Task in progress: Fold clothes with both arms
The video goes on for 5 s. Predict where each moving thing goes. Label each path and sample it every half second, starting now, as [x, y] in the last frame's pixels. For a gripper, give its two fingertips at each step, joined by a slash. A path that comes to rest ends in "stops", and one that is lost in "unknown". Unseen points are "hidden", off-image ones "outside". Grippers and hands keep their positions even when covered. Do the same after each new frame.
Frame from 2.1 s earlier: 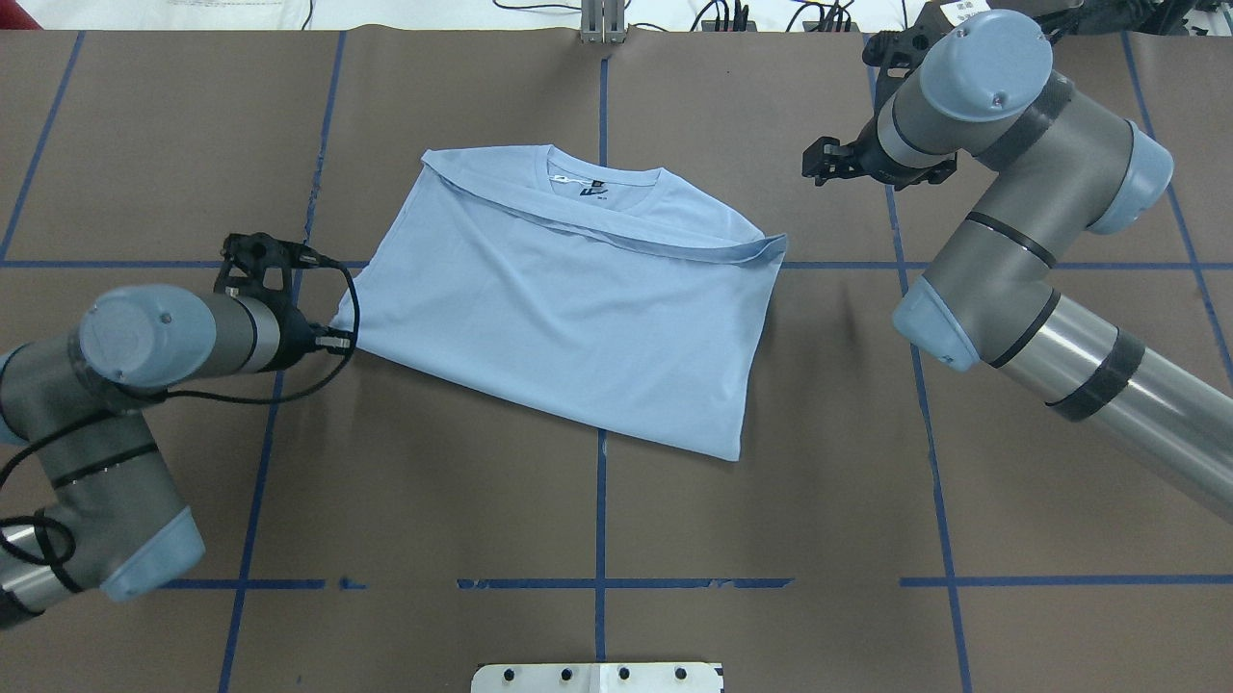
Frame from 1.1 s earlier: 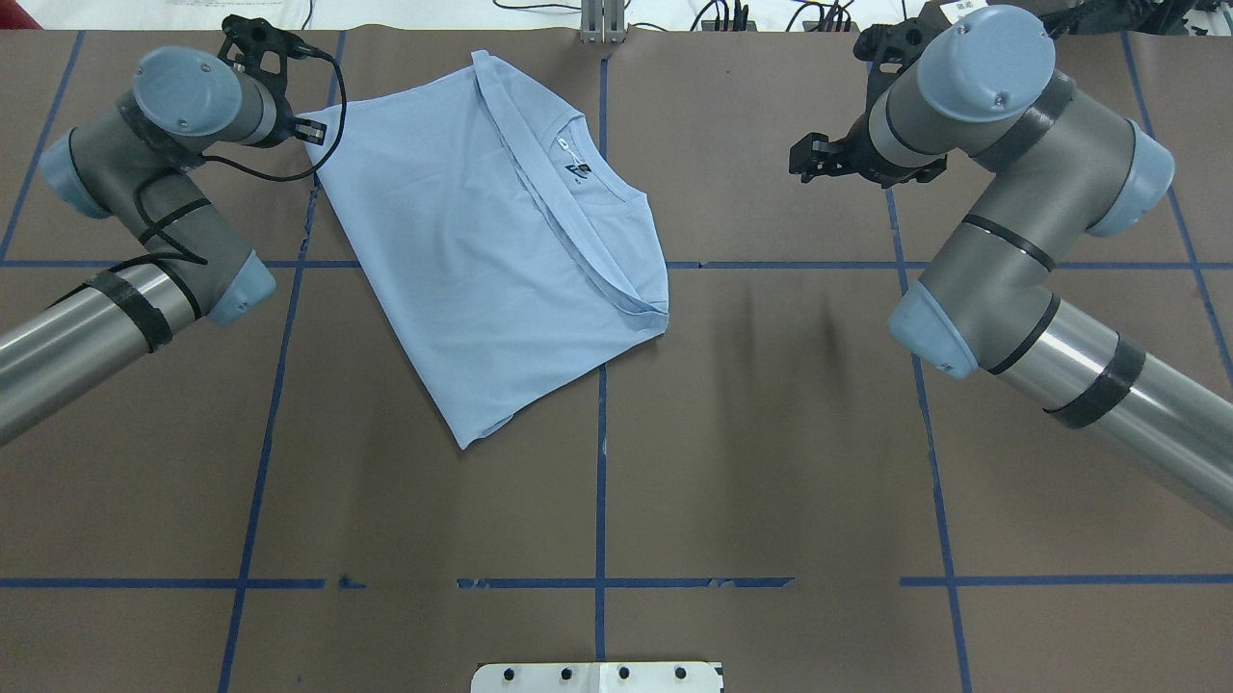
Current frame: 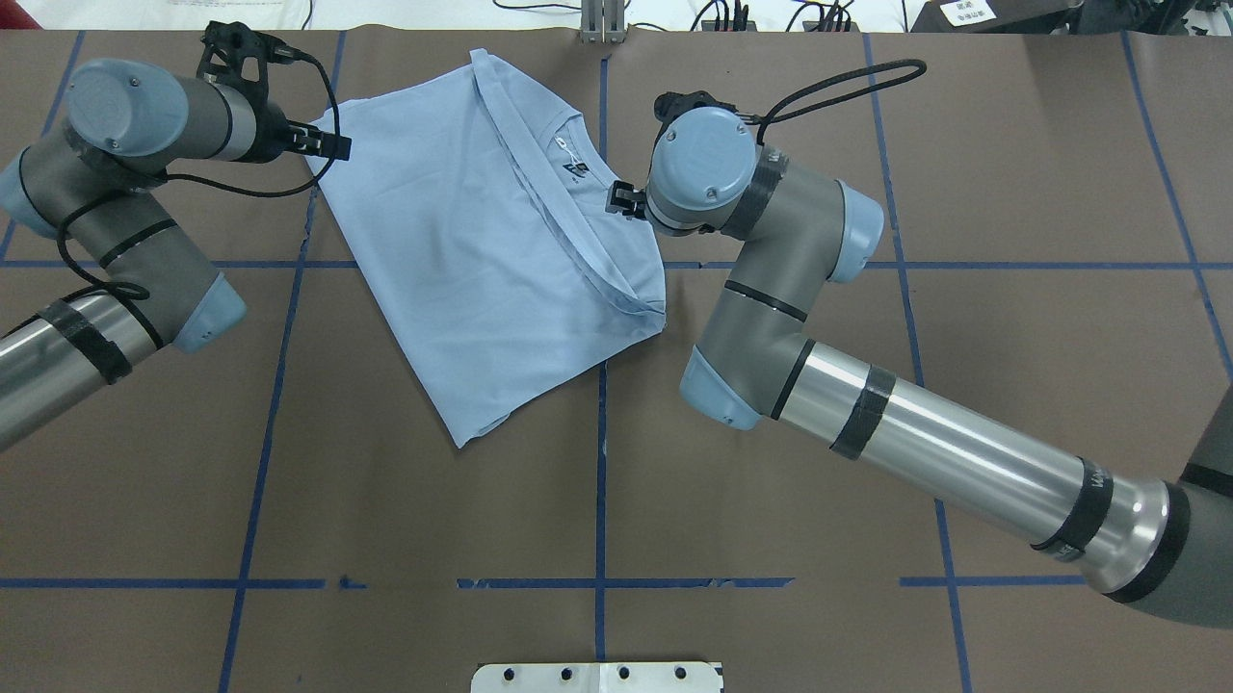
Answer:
light blue T-shirt: [493, 243] [493, 243] [493, 243] [493, 243] [493, 243] [493, 244] [511, 265] [567, 324] [609, 362] [618, 370] [618, 370]
robot's left gripper: [286, 130]/[349, 148] [294, 138]/[356, 154] [297, 142]/[359, 158] [297, 143]/[359, 159] [297, 143]/[359, 159] [297, 142]/[359, 159] [299, 141]/[361, 158] [302, 140]/[364, 156] stops
robot's right gripper: [631, 214]/[698, 227] [634, 242]/[685, 252] [635, 258]/[675, 266] [639, 261]/[674, 268] [646, 262]/[664, 266] [651, 263]/[652, 263] [666, 279]/[668, 280] [702, 392]/[703, 392] [766, 450]/[768, 450] [745, 460]/[785, 464] [710, 501]/[785, 491]

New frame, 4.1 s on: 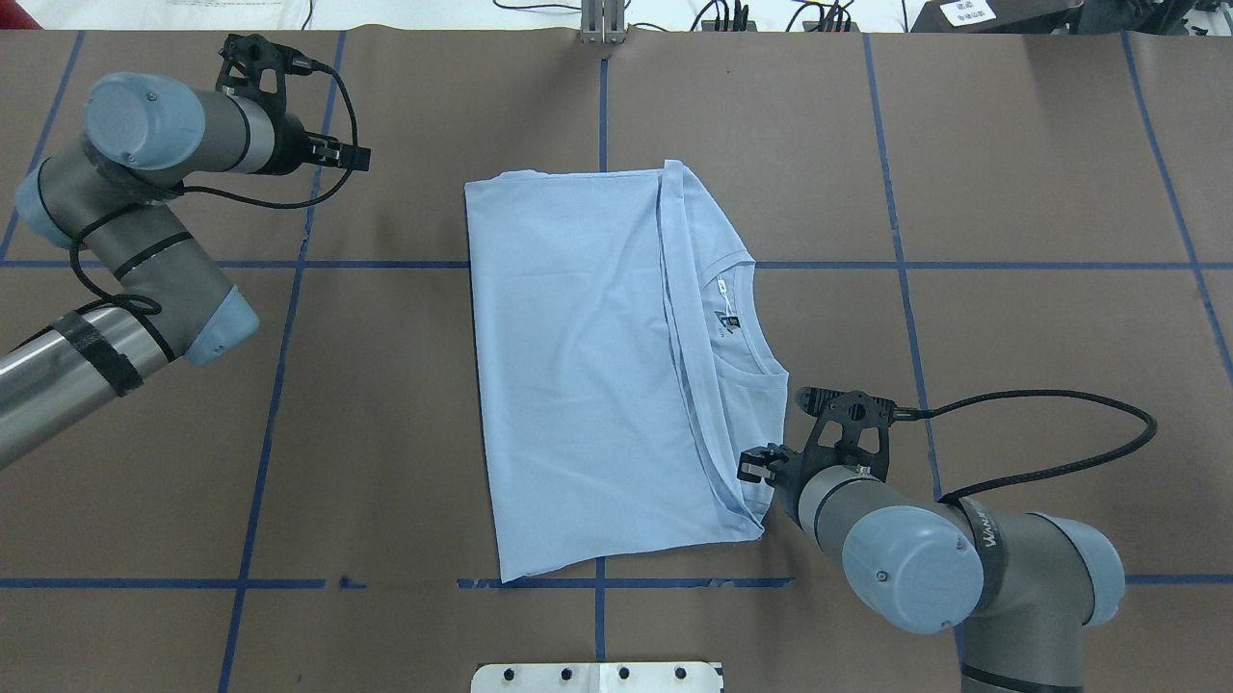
robot's right gripper: [771, 451]/[775, 452] [736, 467]/[786, 470] [706, 513]/[781, 499] [714, 518]/[756, 505] [729, 504]/[742, 499] [745, 491]/[745, 491] [795, 498]/[795, 498] [782, 504]/[798, 504] [736, 497]/[795, 493] [741, 494]/[774, 489] [754, 491]/[760, 490]

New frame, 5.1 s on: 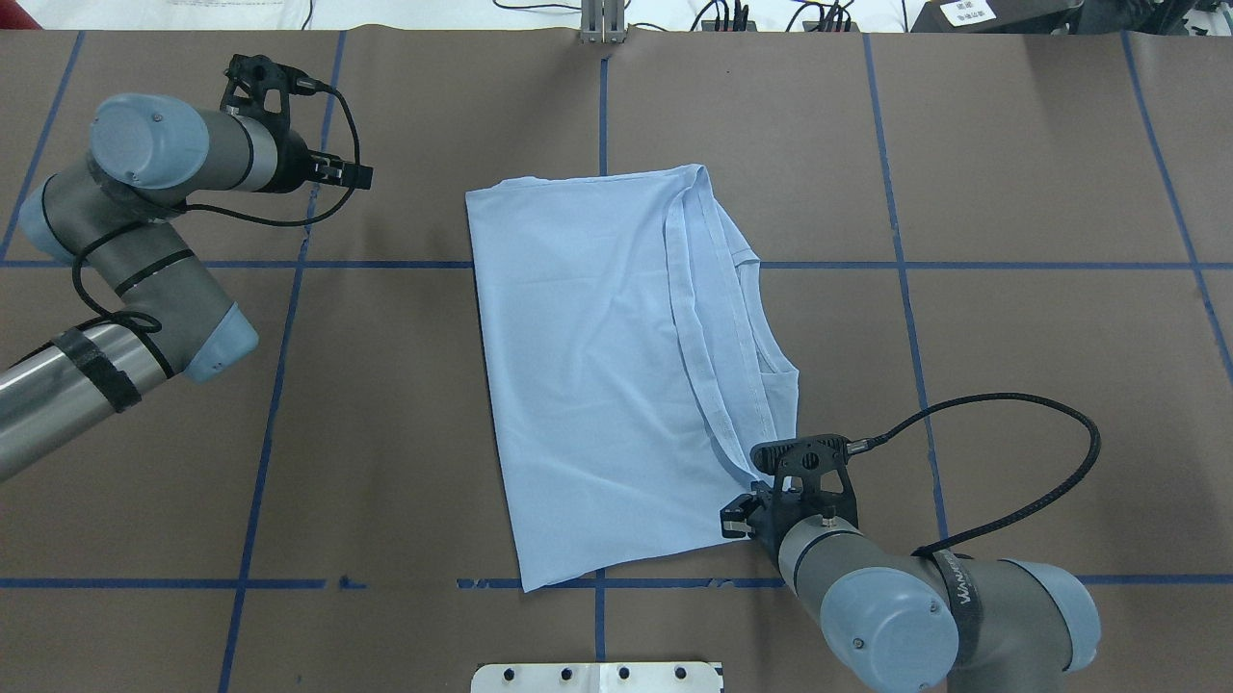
robot's left gripper: [309, 159]/[370, 175] [307, 160]/[368, 177] [306, 162]/[367, 179] [308, 164]/[369, 181] [309, 164]/[370, 181] [309, 164]/[370, 181] [309, 164]/[370, 181] [309, 164]/[370, 181] [310, 165]/[371, 182] [311, 164]/[372, 181] [347, 181]/[408, 188]
robot's right gripper: [756, 490]/[756, 490] [755, 480]/[755, 480] [790, 480]/[790, 480] [782, 484]/[799, 488] [748, 469]/[817, 482] [723, 427]/[796, 424] [721, 418]/[793, 409] [736, 410]/[807, 397] [758, 399]/[829, 386] [792, 386]/[863, 372] [777, 352]/[850, 344]

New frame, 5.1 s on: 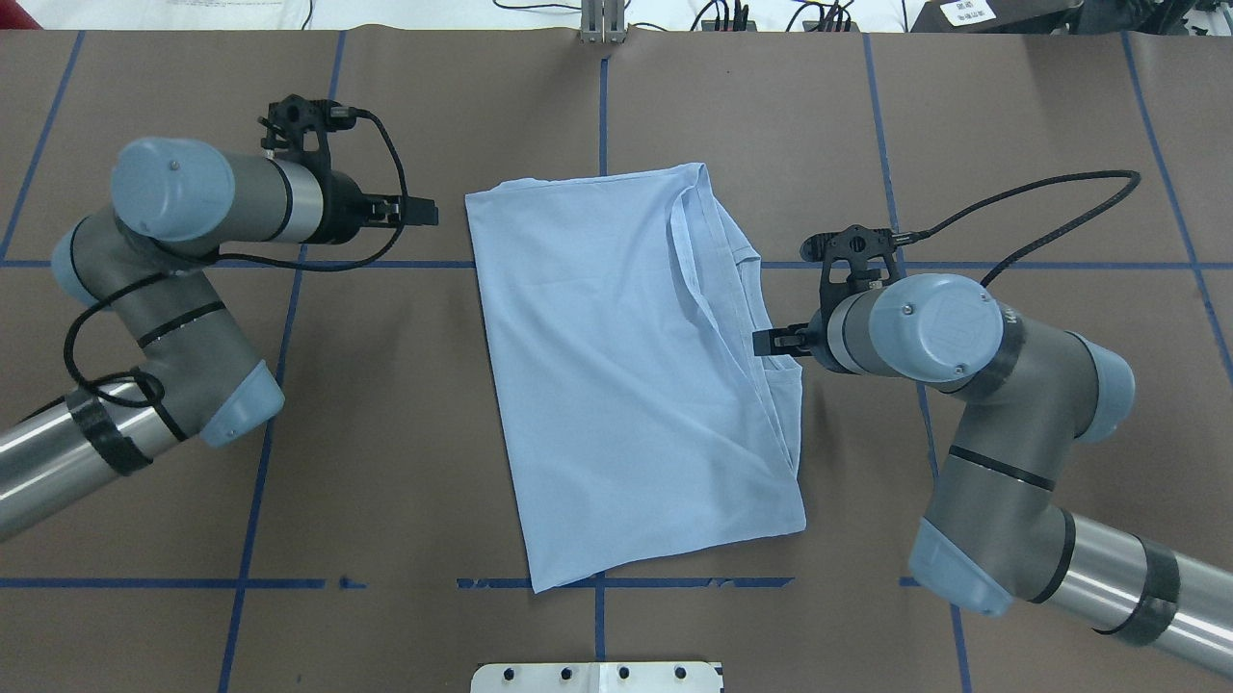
robot's left gripper: [367, 203]/[428, 206] [432, 350]/[492, 343] [481, 492]/[535, 474] [511, 546]/[549, 528] [517, 563]/[553, 544] [526, 587]/[563, 568] [533, 591]/[565, 574] [537, 589]/[563, 575] [541, 581]/[559, 571] [544, 577]/[557, 570] [547, 571]/[548, 570]
robot's right gripper: [772, 346]/[844, 339] [784, 343]/[851, 347] [791, 341]/[856, 352] stops

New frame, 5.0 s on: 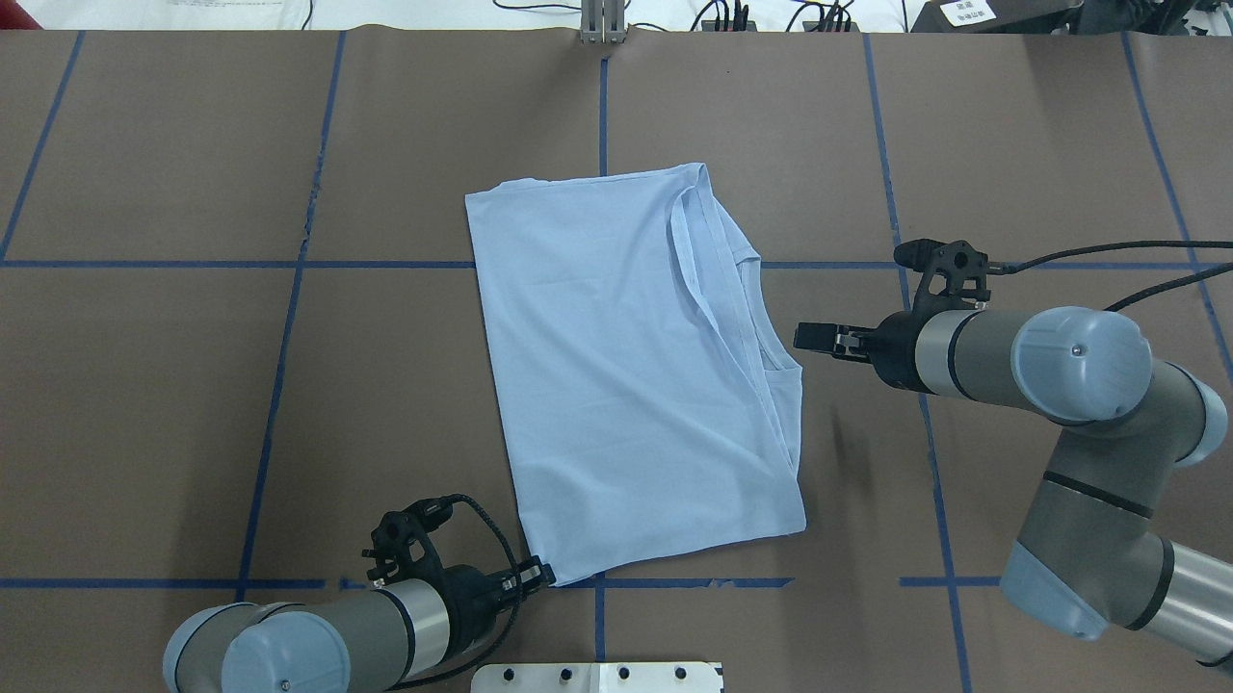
robot's left gripper: [548, 572]/[549, 571] [527, 564]/[528, 563] [496, 566]/[497, 565] stops
robot's right gripper: [799, 336]/[863, 350] [783, 342]/[841, 368] [744, 394]/[799, 425] [711, 464]/[759, 496] [724, 482]/[771, 511] [730, 480]/[775, 507] [728, 483]/[762, 503] [729, 485]/[761, 504] [728, 487]/[765, 506] [731, 489]/[764, 507] [736, 493]/[748, 500]

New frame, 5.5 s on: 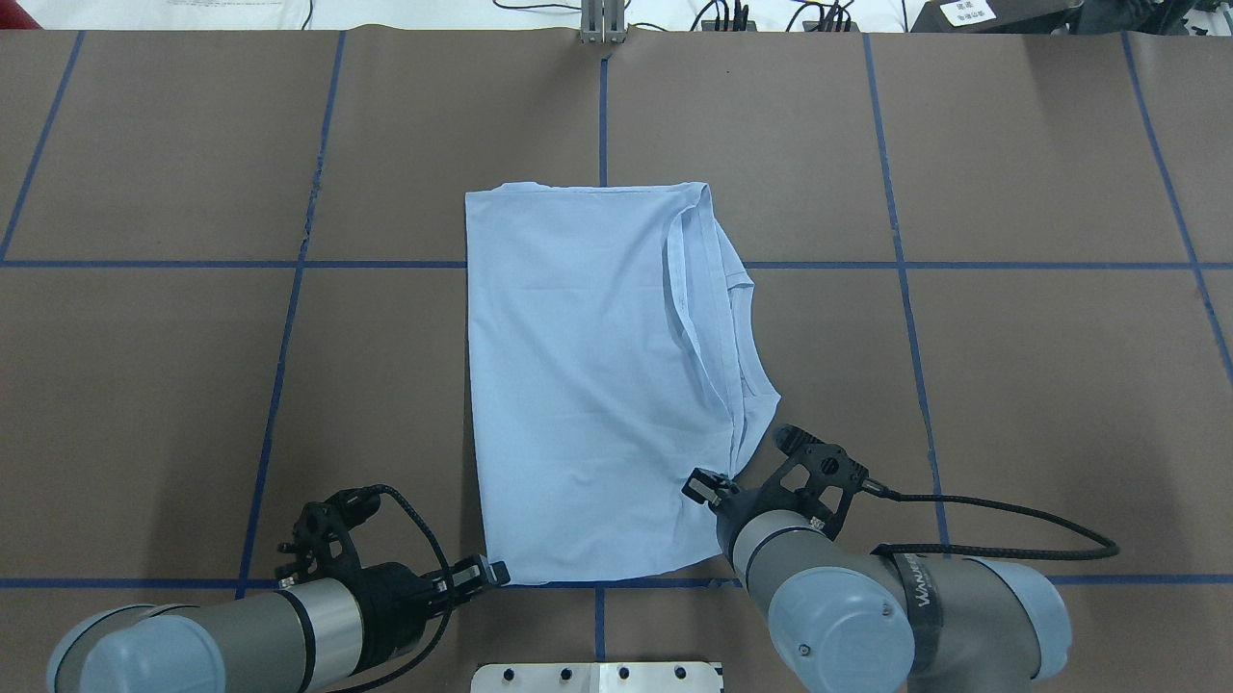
light blue T-shirt: [611, 385] [601, 437] [593, 452] [586, 441] [585, 420] [588, 396] stops
robot's left gripper: [503, 572]/[504, 572] [487, 584]/[488, 584] [450, 609]/[451, 608] [455, 594]/[456, 593] [462, 511]/[464, 511] [496, 393]/[497, 392] [457, 316]/[458, 316] [463, 293]/[464, 292] [461, 290]/[466, 290] [432, 283]/[479, 280] [419, 276]/[486, 274]
robot's right gripper: [721, 486]/[724, 488] [727, 489]/[731, 491] [748, 523]/[752, 525] [717, 465]/[720, 468] [698, 383]/[700, 385] [685, 341]/[688, 343] [658, 310]/[660, 312] [671, 305]/[674, 307] [663, 293]/[691, 308] [619, 287]/[686, 312] [587, 355]/[659, 362]

